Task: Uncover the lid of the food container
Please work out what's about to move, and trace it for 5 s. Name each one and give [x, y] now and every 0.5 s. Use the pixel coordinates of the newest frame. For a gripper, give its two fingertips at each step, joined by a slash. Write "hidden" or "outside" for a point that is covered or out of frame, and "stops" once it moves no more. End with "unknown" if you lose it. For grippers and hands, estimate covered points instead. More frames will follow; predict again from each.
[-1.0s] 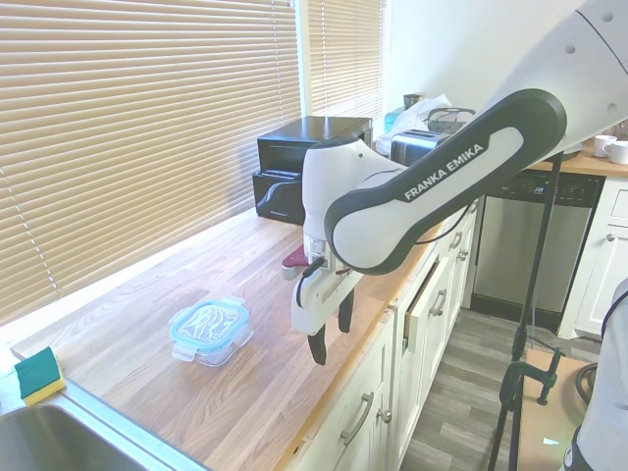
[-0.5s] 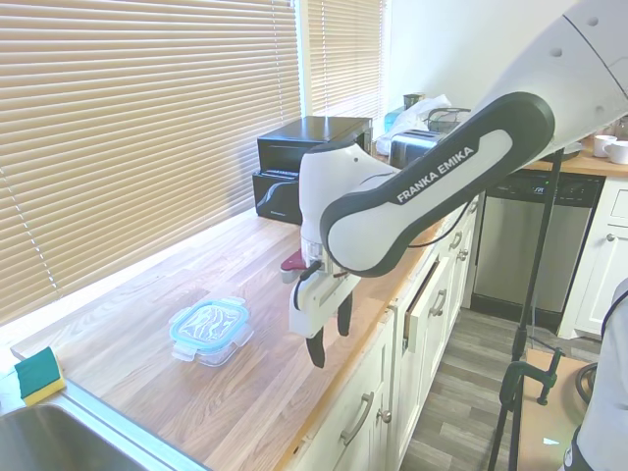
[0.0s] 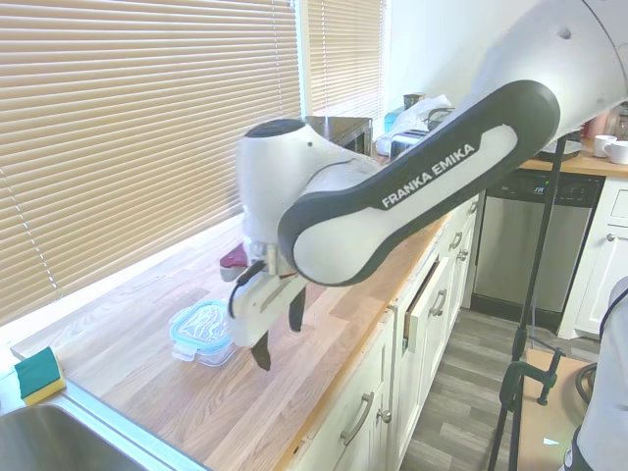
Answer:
clear container lid with blue seal: [209, 325] [209, 325] [209, 325] [209, 325] [209, 325] [209, 325] [209, 324] [210, 322] [211, 320] [214, 311] [220, 294]
gripper: [293, 330]/[266, 364] [223, 331]/[196, 375] [202, 332]/[182, 379] [184, 333]/[170, 380] [186, 325]/[176, 369] [194, 323]/[186, 367] [195, 328]/[189, 366] [195, 336]/[192, 357] [192, 337]/[192, 340] [191, 332]/[191, 332] [197, 285]/[197, 285]

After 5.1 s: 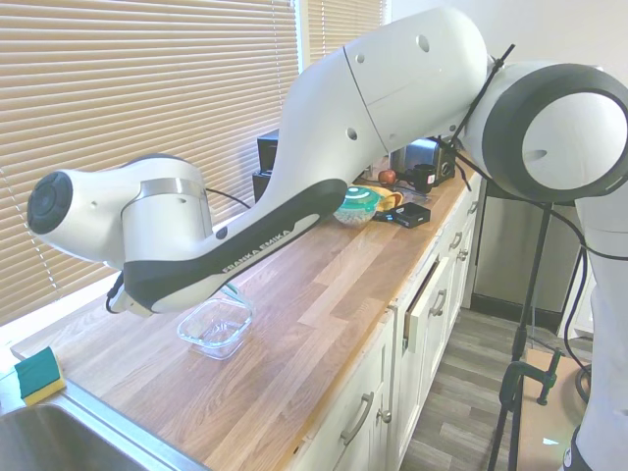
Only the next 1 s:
clear container lid with blue seal: [222, 289] [239, 281] [273, 282]
gripper: [201, 273]/[201, 273] [226, 248]/[226, 248] [285, 254]/[285, 254]

